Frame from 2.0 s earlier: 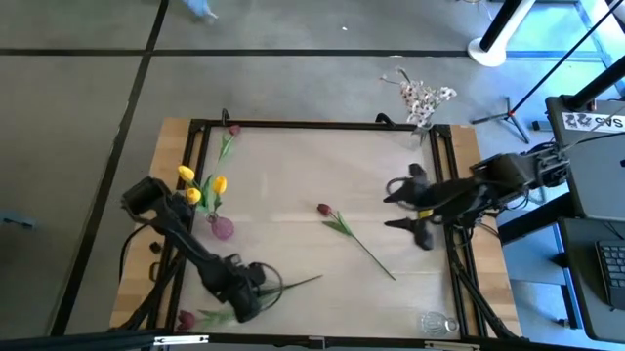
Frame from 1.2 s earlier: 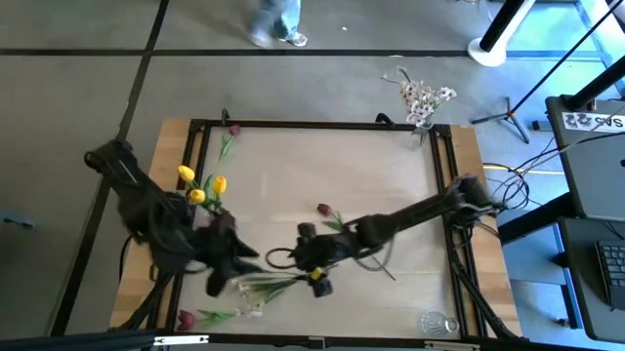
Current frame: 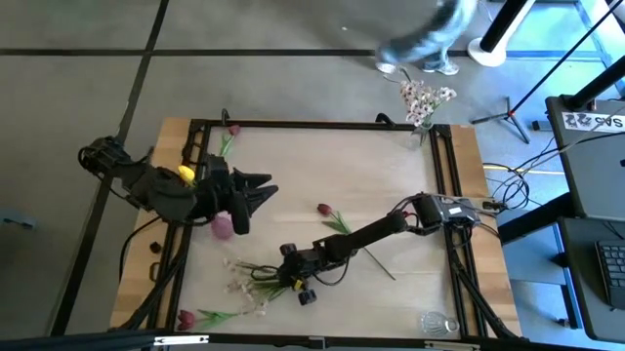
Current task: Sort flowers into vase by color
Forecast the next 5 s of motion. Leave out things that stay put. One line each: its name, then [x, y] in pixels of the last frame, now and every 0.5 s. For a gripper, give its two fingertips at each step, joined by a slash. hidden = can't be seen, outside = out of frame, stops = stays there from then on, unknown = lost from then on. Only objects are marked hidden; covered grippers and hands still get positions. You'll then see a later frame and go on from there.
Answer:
white blossom sprig: [266, 285] [319, 261] [328, 260] [322, 264] [316, 261] [327, 151] [421, 52] [468, 37] [486, 59] [499, 83] [501, 94]
robot's left gripper: [270, 176]/[276, 187] [255, 164]/[255, 176] [255, 166]/[255, 179] [253, 170]/[253, 184] [245, 160]/[246, 174] [210, 123]/[210, 136] [246, 154]/[246, 175] [300, 115]/[305, 132] [301, 103]/[307, 119] [294, 98]/[300, 113] [285, 93]/[291, 109]
robot's right gripper: [283, 285]/[281, 279] [344, 255]/[344, 255] [347, 272]/[343, 260] [338, 272]/[334, 256] [326, 261]/[326, 260] [335, 162]/[335, 162] [408, 59]/[408, 59] [458, 53]/[458, 53] [477, 66]/[477, 66] [481, 89]/[481, 89] [482, 96]/[483, 96]

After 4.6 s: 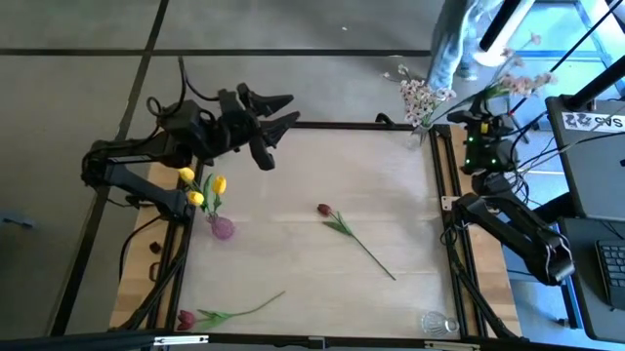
white blossom sprig: [501, 87] [501, 95] [501, 102] [501, 110] [479, 107] [463, 106] [454, 106] [451, 105] stops
robot's left gripper: [292, 97]/[298, 112] [284, 93]/[290, 109] [287, 96]/[293, 110] [290, 104]/[296, 118] [290, 103]/[296, 116] [290, 103]/[296, 116] [290, 104]/[297, 118] [296, 120]/[299, 136] [297, 135]/[299, 151] [282, 163]/[281, 180] [268, 179]/[264, 198]
robot's right gripper: [482, 91]/[483, 91] [482, 97]/[483, 97] [483, 100]/[484, 100] [482, 104]/[482, 105] [464, 107]/[464, 107] [445, 113]/[446, 113] [433, 119]/[440, 119] [434, 130]/[447, 130] [409, 165]/[417, 163] [354, 212]/[360, 205] [334, 225]/[341, 215]

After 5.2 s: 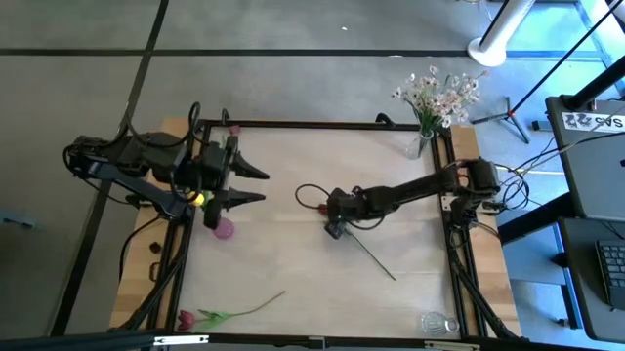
dark red tulip: [350, 234] [350, 234] [368, 223] [432, 266] [480, 313] [484, 325] [472, 325] [466, 318] [464, 309] [462, 304] [461, 304]
robot's left gripper: [268, 178]/[265, 197] [268, 178]/[264, 197] [266, 184]/[261, 203] [264, 194]/[257, 212] [261, 193]/[254, 210] [261, 192]/[253, 210] [260, 192]/[252, 209] [256, 190]/[249, 208] [256, 191]/[249, 209] [261, 189]/[256, 206] [268, 197]/[266, 208]
robot's right gripper: [331, 218]/[338, 209] [333, 219]/[335, 216] [327, 207]/[327, 207] [426, 271]/[426, 271] [476, 318]/[476, 318] [487, 328]/[487, 328] [472, 328]/[468, 325] [484, 331]/[469, 325] [482, 321]/[468, 316] [484, 295]/[473, 290] [477, 247]/[465, 241]

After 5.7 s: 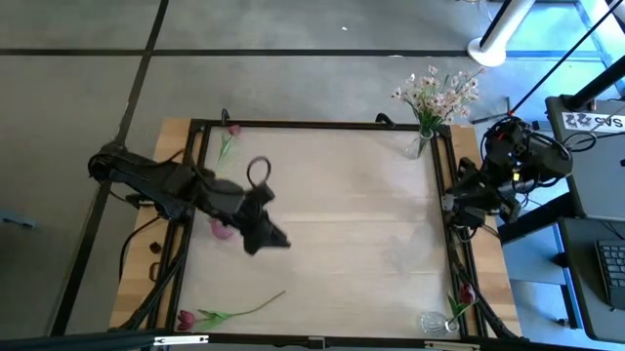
red tulip with curved stem: [222, 314] [222, 314] [222, 314] [222, 314] [222, 314] [247, 293] [310, 240] [325, 209] [321, 213] stops
robot's left gripper: [286, 238]/[289, 245] [253, 295]/[262, 303] [201, 319]/[214, 329] [189, 320]/[198, 332] [205, 314]/[213, 326] [219, 308]/[223, 314] [304, 251]/[304, 251] [325, 217]/[327, 219] [311, 210]/[318, 216] [283, 182]/[291, 191] [299, 141]/[306, 150]
robot's right gripper: [452, 203]/[445, 194] [447, 191]/[442, 182] [445, 187]/[441, 178] [444, 184]/[441, 175] [444, 182]/[441, 173] [446, 176]/[443, 165] [448, 174]/[448, 161] [434, 206]/[433, 192] [377, 233]/[375, 221] [330, 233]/[324, 215] [312, 231]/[309, 216]

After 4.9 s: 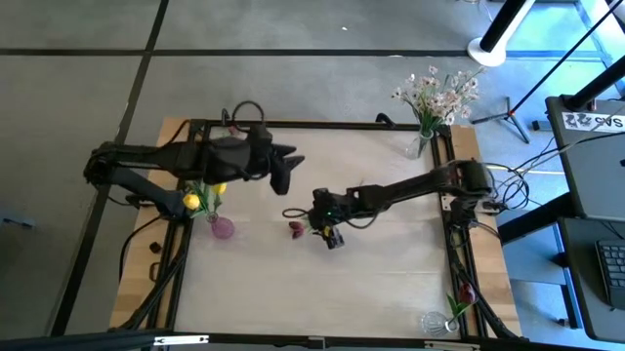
dark red tulip: [460, 304] [460, 304] [460, 304] [460, 304] [460, 304] [460, 304] [460, 304] [460, 304] [459, 303] [454, 298] [451, 294]
red tulip with curved stem: [320, 216] [318, 211] [315, 205] [403, 229] [472, 307] [481, 339] [476, 339] [471, 338] [465, 337] [455, 334] [449, 332]
robot's left gripper: [295, 150]/[302, 158] [274, 102]/[277, 112] [248, 90]/[249, 102] [240, 100]/[238, 115] [243, 107]/[240, 122] [244, 137]/[237, 154] [244, 143]/[237, 161] [248, 146]/[241, 164] [249, 147]/[243, 165] [252, 150]/[246, 167] [254, 153]/[249, 170]
robot's right gripper: [313, 232]/[309, 216] [308, 231]/[307, 224] [301, 216]/[301, 215] [386, 234]/[386, 234] [470, 338]/[470, 338] outside outside outside outside [458, 345]/[457, 345] [451, 346]/[443, 340]

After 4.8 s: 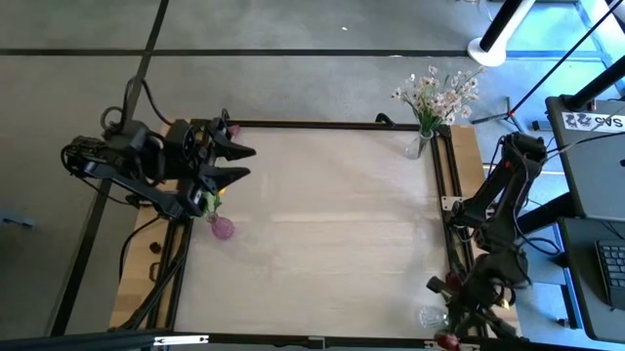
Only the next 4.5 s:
pinkish red tulip: [228, 144] [228, 144] [228, 144] hidden [228, 144] [228, 144] [227, 144] [233, 139] [270, 148] [314, 159]
robot's left gripper: [254, 153]/[249, 170] [255, 154]/[249, 171] [271, 167]/[267, 184] [272, 136]/[278, 146] [220, 106]/[232, 105] [221, 123]/[232, 123] [220, 136]/[230, 138] [230, 135]/[235, 136] [272, 112]/[272, 112] [332, 128]/[332, 128]
robot's right gripper: [449, 343]/[447, 342] [458, 339]/[443, 327] [476, 315]/[459, 298] [460, 264]/[449, 246] [426, 202]/[423, 186] [400, 177]/[398, 155] [395, 152]/[397, 128] [399, 138]/[404, 114] [414, 146]/[416, 121] [364, 157]/[366, 135]

